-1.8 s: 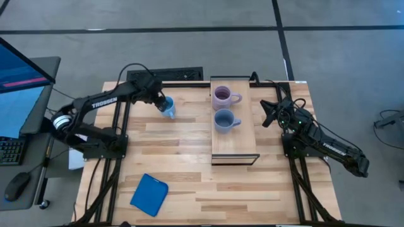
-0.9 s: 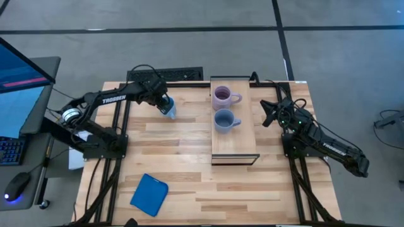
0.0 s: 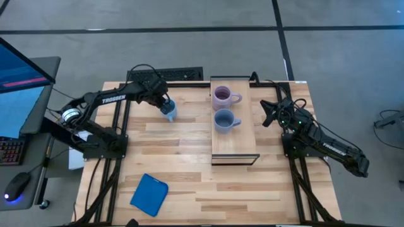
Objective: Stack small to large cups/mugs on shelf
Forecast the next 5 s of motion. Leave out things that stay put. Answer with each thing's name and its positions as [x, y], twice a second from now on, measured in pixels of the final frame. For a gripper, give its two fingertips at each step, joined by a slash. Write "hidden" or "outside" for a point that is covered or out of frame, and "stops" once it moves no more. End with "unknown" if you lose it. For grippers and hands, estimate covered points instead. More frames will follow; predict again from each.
light blue mug: [169, 110] [169, 110] [169, 110] [175, 110] [184, 116] [196, 127] [208, 138] [214, 137] [212, 134] [213, 137] [219, 140]
robot's left gripper: [164, 102]/[164, 102] [164, 102]/[164, 102] [164, 102]/[164, 102] [168, 102]/[168, 102] [177, 101]/[177, 101] [186, 111]/[186, 111] [198, 130]/[198, 130] [205, 130]/[205, 130] [202, 131]/[202, 131] [200, 131]/[200, 131] [206, 138]/[206, 138]

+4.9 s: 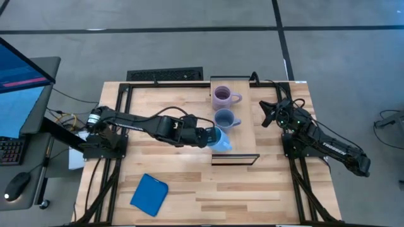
robot's left gripper: [206, 137]/[206, 137] [208, 140]/[208, 140] [212, 140]/[212, 140] [211, 140]/[212, 140] [211, 140]/[212, 140] [211, 141]/[212, 141] [210, 141]/[214, 141] [211, 141]/[215, 140] [213, 141]/[217, 140] stops

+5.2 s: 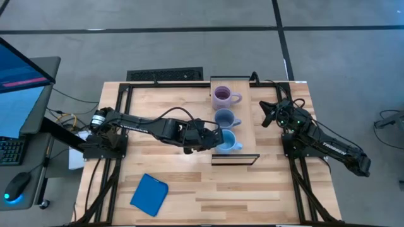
robot's left gripper: [214, 144]/[219, 143] [215, 145]/[219, 144] [215, 148]/[219, 147] [217, 150]/[222, 149] [217, 148]/[221, 146] [215, 149]/[220, 147] [218, 152]/[222, 150] [217, 150]/[221, 148] [215, 123]/[220, 123] [183, 106]/[189, 108] [165, 92]/[167, 93]

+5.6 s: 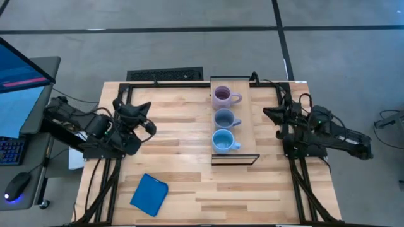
robot's left gripper: [151, 101]/[151, 101] [161, 111]/[161, 111] [164, 101]/[164, 101] [156, 101]/[156, 101] [152, 104]/[152, 104] [151, 109]/[151, 109] [153, 111]/[153, 111] stops

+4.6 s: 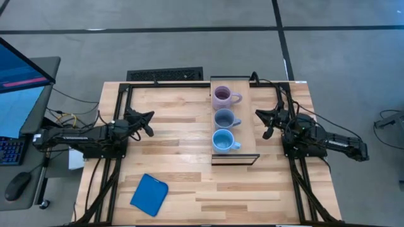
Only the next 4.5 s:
robot's left gripper: [155, 112]/[155, 112] [154, 112]/[154, 112] [154, 112]/[154, 112] [154, 112]/[154, 112] [150, 107]/[150, 107] stops

